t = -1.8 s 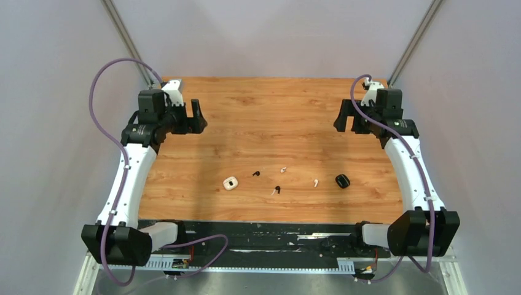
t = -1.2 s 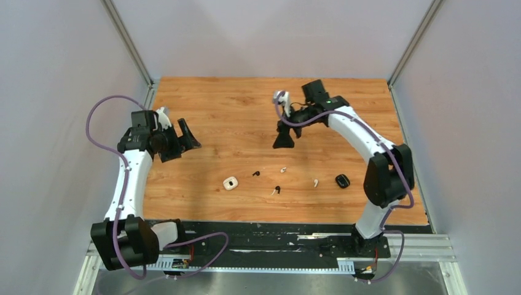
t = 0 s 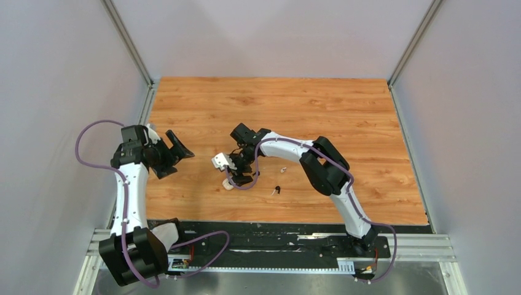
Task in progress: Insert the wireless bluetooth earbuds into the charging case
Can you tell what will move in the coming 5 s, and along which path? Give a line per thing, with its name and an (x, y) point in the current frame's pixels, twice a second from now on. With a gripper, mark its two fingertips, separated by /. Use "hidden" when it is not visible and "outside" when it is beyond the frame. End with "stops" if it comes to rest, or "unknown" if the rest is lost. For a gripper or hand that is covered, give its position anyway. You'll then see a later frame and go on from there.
white charging case: (229, 184) (228, 183) (231, 171) (244, 118) (250, 100) (246, 101) (246, 100) (247, 99) (248, 121) (246, 127) (245, 131)
robot's left gripper: (177, 169)/(192, 154) (178, 170)/(193, 155) (184, 169)/(197, 154) (212, 122)/(222, 121) (239, 99)/(244, 108) (245, 103)/(247, 108) (247, 103)/(249, 108) (249, 103)/(249, 105) (248, 123)/(248, 128) (247, 127)/(247, 133) (246, 134)/(246, 140)
robot's right gripper: (237, 187)/(229, 173) (236, 187)/(229, 175) (236, 182)/(232, 173) (248, 120)/(250, 108) (253, 110)/(257, 97) (249, 112)/(252, 99) (247, 111)/(251, 98) (247, 123)/(254, 95) (261, 130)/(265, 103) (253, 141)/(255, 123) (251, 137)/(252, 120)

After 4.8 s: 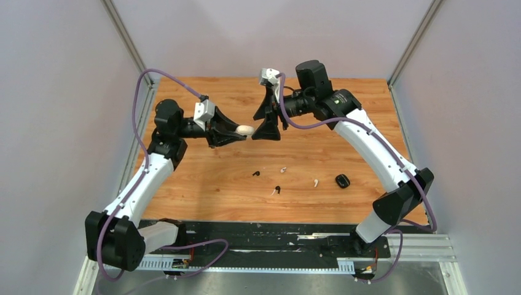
robot's right gripper: (252, 137)/(254, 120) (250, 137)/(253, 120) (249, 139)/(251, 120) (251, 133)/(254, 115) (255, 128)/(259, 111) (255, 133)/(258, 115) (253, 128)/(257, 111) (253, 123)/(258, 107) (251, 123)/(254, 111) (252, 120)/(252, 118) (254, 116)/(254, 114)

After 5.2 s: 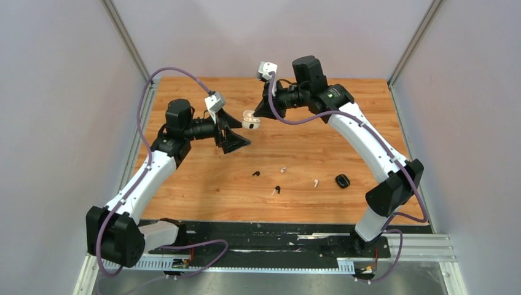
white charging case: (251, 121) (252, 129) (252, 133) (251, 132) (250, 132) (249, 133) (248, 134) (247, 120) stops
robot's left gripper: (243, 126)/(251, 141) (238, 100)/(245, 117) (242, 113)/(246, 124) (244, 116)/(247, 125) (248, 121)/(248, 124) (248, 120)/(249, 122) (247, 126)/(248, 127) (244, 111)/(245, 112) (245, 105)/(246, 106) stops
robot's right gripper: (254, 114)/(255, 113) (256, 128)/(256, 126) (254, 126)/(254, 124) (252, 124)/(252, 123) (252, 123)/(252, 121) (251, 125)/(252, 116) (261, 131)/(266, 107) (267, 124)/(271, 113) (260, 115)/(260, 111) (253, 109)/(254, 108) (252, 110)/(252, 109)

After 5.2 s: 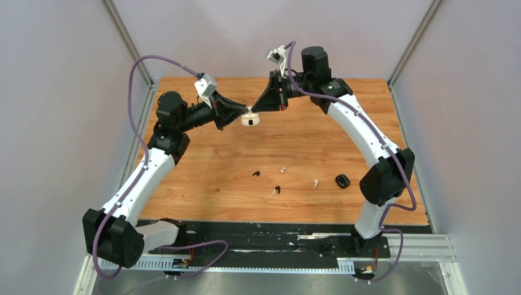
white charging case: (250, 117) (252, 122) (252, 125) (251, 128) (251, 127) (252, 126) (251, 126) (249, 126) (244, 128) (240, 133) (240, 133)
robot's left gripper: (247, 108)/(248, 109) (251, 111)/(254, 120) (250, 118)/(251, 124) (248, 116)/(249, 121) (248, 118)/(249, 121) (248, 118)/(249, 121) (249, 117)/(249, 119) (248, 119)/(248, 120) (242, 120)/(242, 122) (238, 125)/(239, 127) (238, 126)/(239, 128)
robot's right gripper: (252, 110)/(252, 109) (251, 113)/(251, 112) (251, 116)/(251, 114) (250, 119)/(250, 118) (250, 119)/(250, 117) (250, 118)/(250, 117) (250, 118)/(250, 116) (263, 121)/(267, 101) (297, 171)/(302, 162) (308, 175)/(314, 170) (310, 180)/(316, 176)

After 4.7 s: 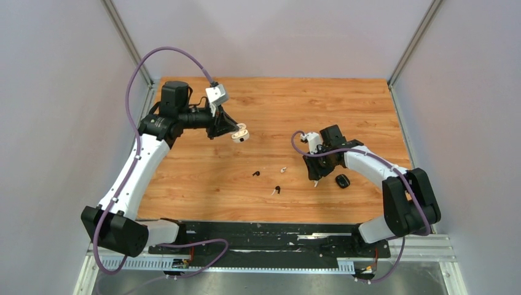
white charging case: (240, 133) (241, 132) (241, 132) (242, 132) (246, 131) (251, 131) stops
white earbud: (316, 183) (316, 183) (316, 183) (312, 172) (295, 140) (269, 126) (257, 126) (255, 126) (254, 127) stops
robot's left gripper: (238, 126)/(239, 128) (238, 125)/(239, 127) (239, 124)/(240, 126) (239, 124)/(240, 126) (245, 124)/(245, 126) (252, 122)/(253, 124) stops
robot's right gripper: (309, 178)/(315, 174) (311, 181)/(317, 177) (314, 183)/(317, 180) (312, 181)/(314, 179) (297, 133)/(298, 130) (264, 129)/(264, 126) (257, 128)/(256, 124) (255, 129)/(255, 125) stops

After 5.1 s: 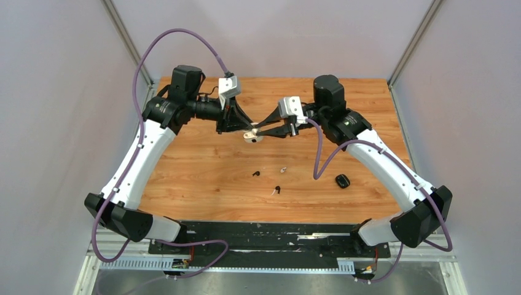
white charging case: (252, 134) (252, 133) (248, 134) (243, 135) stops
robot's left gripper: (253, 125)/(253, 127) (253, 124)/(253, 126) (248, 128)/(249, 130) (242, 127)/(243, 129) stops
robot's right gripper: (256, 134)/(254, 127) (257, 138)/(254, 122) (275, 124)/(278, 106) (283, 155)/(286, 151) (280, 165)/(280, 160) (282, 172)/(281, 166) (281, 168)/(280, 166) (288, 169)/(290, 168) (292, 164)/(297, 164) (291, 156)/(299, 156) (288, 162)/(295, 161)

